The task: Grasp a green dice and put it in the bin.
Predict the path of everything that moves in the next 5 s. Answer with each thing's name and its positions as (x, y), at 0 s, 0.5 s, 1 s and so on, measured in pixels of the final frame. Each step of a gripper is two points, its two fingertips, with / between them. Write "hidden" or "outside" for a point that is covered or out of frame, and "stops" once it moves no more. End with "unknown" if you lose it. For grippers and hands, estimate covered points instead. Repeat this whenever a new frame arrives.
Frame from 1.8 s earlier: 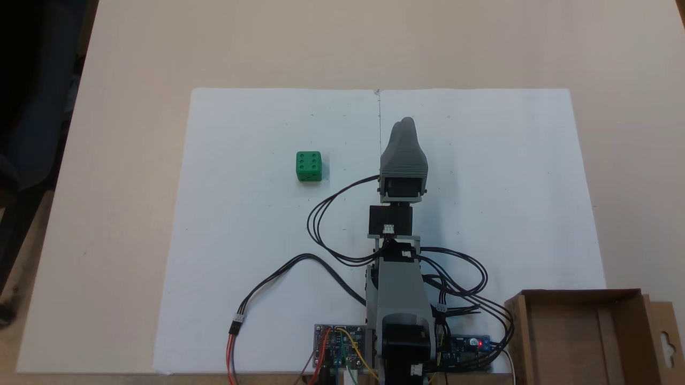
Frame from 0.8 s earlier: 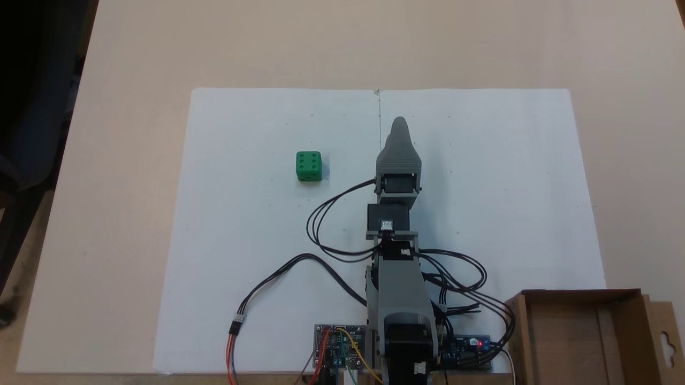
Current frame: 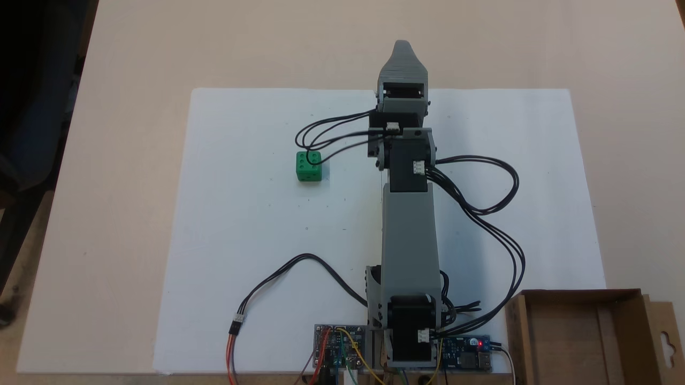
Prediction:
gripper: (394, 24)/(392, 64) (369, 98)/(377, 141) (303, 151)/(337, 175) (255, 140)/(294, 155) (253, 137)/(293, 151) (254, 139)/(293, 152) (259, 145)/(296, 158) (261, 146)/(297, 158) (267, 152)/(302, 163) (272, 157)/(305, 168) (272, 157)/(304, 168)

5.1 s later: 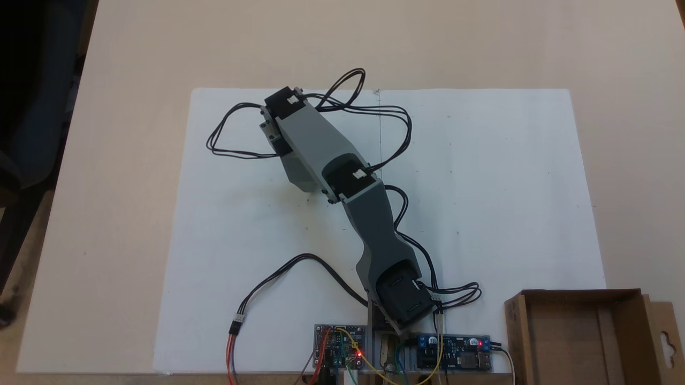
gripper: (271, 159)/(303, 169) (276, 163)/(304, 172) (283, 164)/(305, 171) (289, 168)/(304, 173) (287, 143)/(303, 150) (281, 119)/(299, 128) (354, 91)/(363, 110) (508, 98)/(495, 116) (680, 262)/(650, 260) (674, 347)/(647, 334) outside/(644, 346)

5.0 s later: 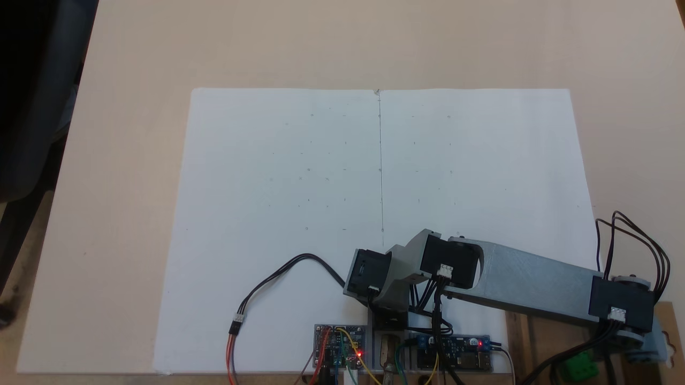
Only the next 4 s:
gripper: outside/(644, 346) outside/(634, 245) (554, 63)/(524, 100) (444, 17)/(433, 60) outside/(422, 34) (413, 34)/(406, 71) (410, 65)/(405, 95) (407, 99)/(401, 123) (405, 122)/(400, 140)

